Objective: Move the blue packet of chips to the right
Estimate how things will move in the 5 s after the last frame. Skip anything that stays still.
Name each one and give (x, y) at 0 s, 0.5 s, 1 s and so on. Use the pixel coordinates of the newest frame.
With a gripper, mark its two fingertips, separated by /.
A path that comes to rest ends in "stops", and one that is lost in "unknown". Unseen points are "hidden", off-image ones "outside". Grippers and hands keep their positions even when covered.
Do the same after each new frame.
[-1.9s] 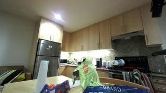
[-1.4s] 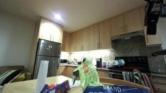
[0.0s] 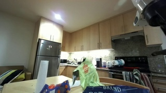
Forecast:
gripper: outside outside outside outside outside/(145, 54) (154, 80)/(129, 67) (158, 89)/(132, 80) outside/(141, 90) outside/(139, 86) (152, 92)/(124, 79) outside/(129, 88)

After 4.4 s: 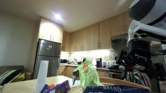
gripper: (155, 92)/(125, 78) outside/(128, 86) outside/(133, 92) outside (142, 88)/(120, 79) (148, 92)/(125, 83) (148, 92)/(124, 83) (138, 92)/(117, 81) outside outside outside

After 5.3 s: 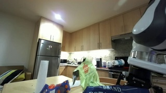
blue potato chip bag: (116, 90) (116, 90) (117, 90) (115, 89) (113, 84) (113, 77) (118, 74) (124, 73) (123, 74) stops
gripper: outside outside outside outside (116, 79)/(115, 79) (107, 57)/(107, 57) (108, 52)/(108, 52) (108, 50)/(108, 50) (110, 54)/(110, 53) (111, 55)/(111, 55) (111, 55)/(111, 55)

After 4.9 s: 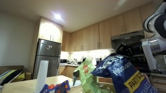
blue potato chip bag: (123, 75) (124, 75) (125, 74) (126, 73) (124, 73) (122, 73) (122, 73) (121, 74) (120, 75) (119, 75) (118, 75)
gripper: (111, 55)/(111, 55) (111, 55)/(111, 55) (113, 52)/(113, 52) (112, 49)/(112, 49) (112, 48)/(112, 48) (111, 48)/(111, 48) (111, 48)/(111, 48) (111, 49)/(111, 49) (110, 50)/(110, 50) stops

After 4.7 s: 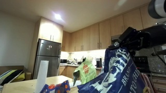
blue potato chip bag: (119, 75) (118, 75) (120, 75) (123, 74) (124, 75) (123, 77) (123, 79) (123, 80) (124, 80) stops
gripper: (109, 49)/(109, 49) (110, 50)/(110, 50) (109, 51)/(109, 50) (110, 51)/(110, 50) (111, 58)/(111, 58) (112, 62)/(112, 62) (114, 62)/(114, 62) (119, 68)/(118, 67) (123, 71)/(120, 66) (125, 71)/(120, 65) (123, 61)/(120, 54)

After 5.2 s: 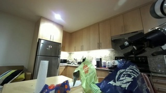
blue potato chip bag: (125, 79) (125, 79) (125, 79) (125, 79) (125, 79) (125, 79) (125, 79) (125, 79) (123, 80) (120, 81) (118, 82)
gripper: (124, 56)/(120, 49) (121, 44)/(119, 35) (123, 40)/(123, 32) (137, 48)/(137, 48) (152, 69)/(152, 69) (155, 76)/(155, 76) (157, 84)/(157, 84) (149, 84)/(149, 84) (129, 78)/(129, 78) (126, 78)/(126, 78) (122, 74)/(122, 74)

